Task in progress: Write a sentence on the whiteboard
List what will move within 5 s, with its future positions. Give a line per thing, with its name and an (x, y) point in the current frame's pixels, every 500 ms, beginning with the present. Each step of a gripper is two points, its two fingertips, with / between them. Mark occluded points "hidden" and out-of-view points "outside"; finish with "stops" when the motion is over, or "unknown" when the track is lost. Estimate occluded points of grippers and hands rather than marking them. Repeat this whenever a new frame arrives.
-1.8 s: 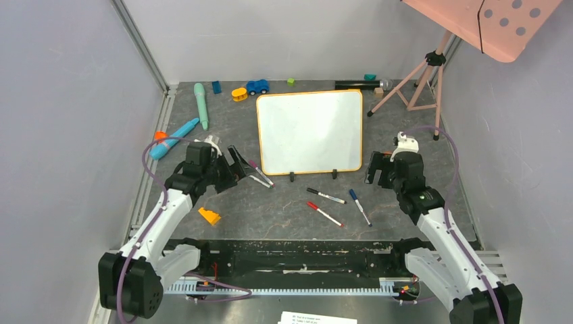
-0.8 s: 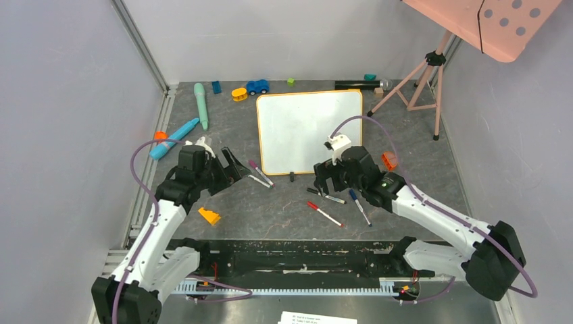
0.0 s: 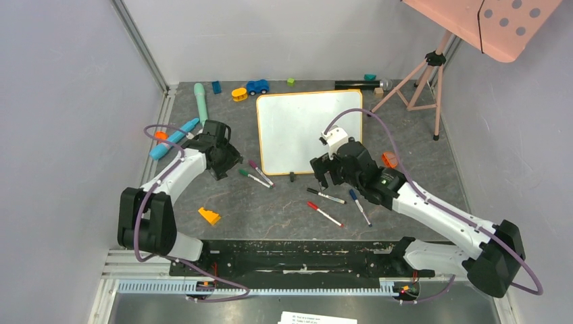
green marker with white barrel: (256, 179) (256, 179) (256, 179) (252, 182) (257, 181) (267, 167) (268, 157) (269, 158) (271, 158) (286, 159) (287, 159)
green marker cap: (244, 173) (244, 173) (244, 173) (240, 174) (245, 172) (255, 159) (256, 151) (257, 152) (259, 153) (273, 155) (273, 156)
robot's left gripper: (227, 174)/(240, 163) (233, 180)/(242, 170) (239, 175)/(245, 168) (242, 173)/(242, 173) (242, 168)/(242, 168) (252, 153)/(252, 153) (254, 148)/(254, 148) (255, 150)/(255, 150) (255, 162)/(256, 138) (270, 154)/(273, 138) (277, 154)/(276, 145)
robot's right gripper: (316, 174)/(339, 160) (321, 175)/(346, 161) (322, 174)/(347, 161) (322, 174)/(348, 162) (298, 174)/(319, 164) (271, 157)/(284, 155) (270, 158)/(275, 157) (268, 155)/(271, 155) (272, 157)/(273, 156) (292, 157)/(293, 157) (288, 159)/(289, 158)

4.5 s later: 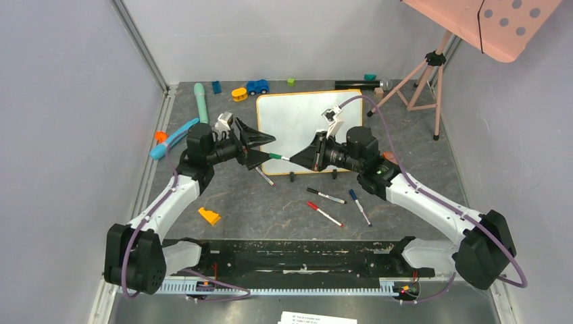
green marker with white barrel: (287, 159) (287, 159) (286, 160) (286, 162) (286, 163) (302, 164) (318, 165) (331, 167) (338, 168) (358, 177) (378, 186)
green marker cap: (274, 156) (273, 156) (273, 157) (273, 159) (273, 159) (260, 170) (246, 181) (238, 189) (245, 190) stops
robot's left gripper: (272, 155)/(274, 138) (277, 154)/(276, 146) (279, 157)/(279, 155) (278, 159)/(278, 157) (278, 158)/(278, 157) (267, 152)/(267, 151) (242, 175)/(243, 173) (238, 195)/(240, 193) (229, 195)/(246, 181) (240, 178)/(255, 166) (249, 168)/(262, 157)
robot's right gripper: (291, 158)/(292, 158) (288, 158)/(289, 158) (289, 158)/(290, 158) (288, 163)/(292, 161) (289, 163)/(289, 163) (305, 169)/(305, 169) (322, 166)/(323, 166) (331, 166)/(332, 166) (338, 166)/(340, 166) (361, 173)/(362, 173) (377, 184)/(379, 184)

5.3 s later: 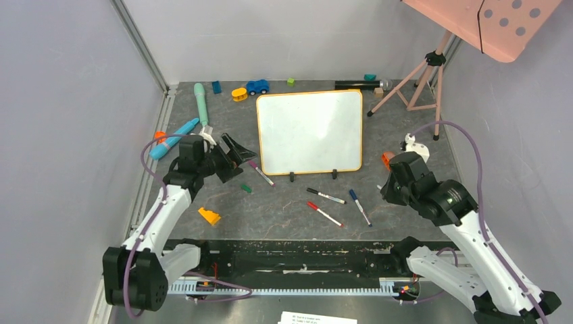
green marker with white barrel: (387, 194) (378, 189) (364, 175) (356, 162) (353, 155) (351, 151) (352, 147) (352, 144) stops
robot's left gripper: (243, 169)/(255, 155) (233, 155)/(248, 142) (237, 144)/(251, 135) (241, 138)/(254, 132) (245, 133)/(257, 130) (252, 130)/(261, 126) (256, 124)/(262, 122) (260, 122)/(262, 122) (260, 119)/(263, 118) (269, 121)/(269, 122) (273, 127)/(273, 127)
robot's right gripper: (384, 190)/(386, 191) (383, 189)/(385, 189) (360, 172)/(361, 172) (355, 158)/(356, 158) (353, 152)/(354, 152) (350, 150)/(352, 150) (351, 145)/(352, 145) (351, 142)/(353, 142) (351, 140)/(353, 140) stops

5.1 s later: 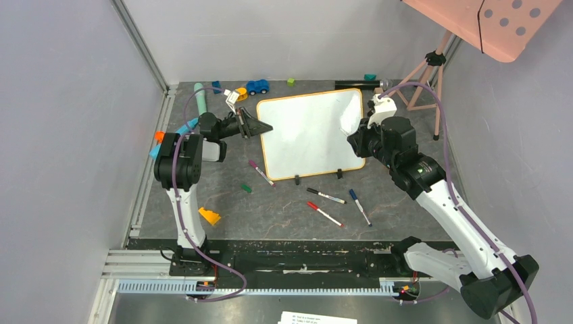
green marker with white barrel: (352, 141) (352, 140) (353, 140) (353, 141) (354, 140) (354, 135) (355, 132) stops
yellow-framed whiteboard: (311, 134) (312, 136) (313, 137) (320, 148) stops
robot's left gripper: (273, 128)/(273, 128) (274, 130)/(274, 130) (275, 135)/(275, 135) (279, 142)/(279, 142) (280, 141)/(280, 144) (276, 133)/(277, 139) (270, 140)/(275, 145) (263, 150)/(271, 155) (265, 145)/(272, 151) (274, 143)/(277, 149) (280, 147)/(281, 150)
robot's right gripper: (351, 137)/(352, 136) (352, 137)/(354, 137) (353, 138)/(354, 138) (353, 139)/(354, 139) (354, 137)/(355, 136) (352, 130)/(354, 130) (356, 130)/(357, 130) (354, 127)/(355, 126) (351, 124)/(352, 123) (353, 122)/(355, 122) (354, 129)/(356, 129)

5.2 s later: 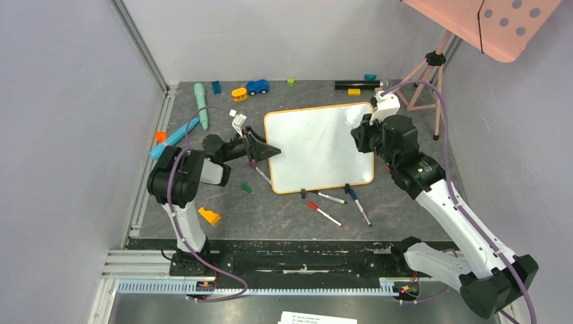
green marker with white barrel: (355, 131) (355, 132) (355, 132) (355, 132) (353, 130) (350, 128) (346, 121) (347, 117) (351, 115) (353, 117) (354, 120)
robot's right gripper: (355, 130)/(356, 130) (355, 130)/(357, 130) (355, 130)/(357, 130) (354, 131)/(356, 131) (355, 131)/(356, 130) (350, 127)/(351, 127) (346, 115)/(348, 115) (348, 115)/(350, 114) (354, 116)/(355, 116) (353, 117)/(355, 117) (355, 121)/(357, 121)

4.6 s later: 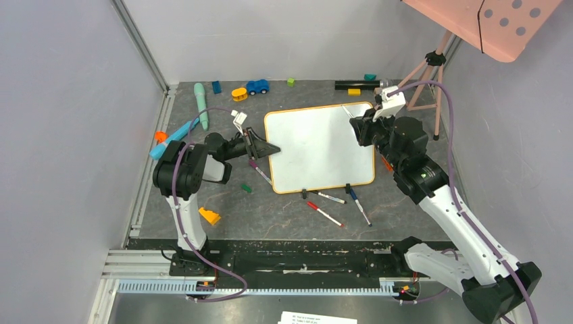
green marker with white barrel: (353, 117) (355, 121) (354, 123) (354, 125) (354, 127) (354, 128) (356, 144) (355, 147) (349, 141) (333, 141) (316, 141)
robot's right gripper: (354, 118)/(355, 118) (355, 122)/(357, 121) (354, 124)/(356, 124) (354, 125)/(355, 124) (353, 127)/(355, 127) (354, 128)/(356, 127) (356, 144)/(358, 144) (356, 147)/(357, 147) (349, 141)/(350, 141) (325, 143)/(326, 142) (314, 141)/(315, 140)

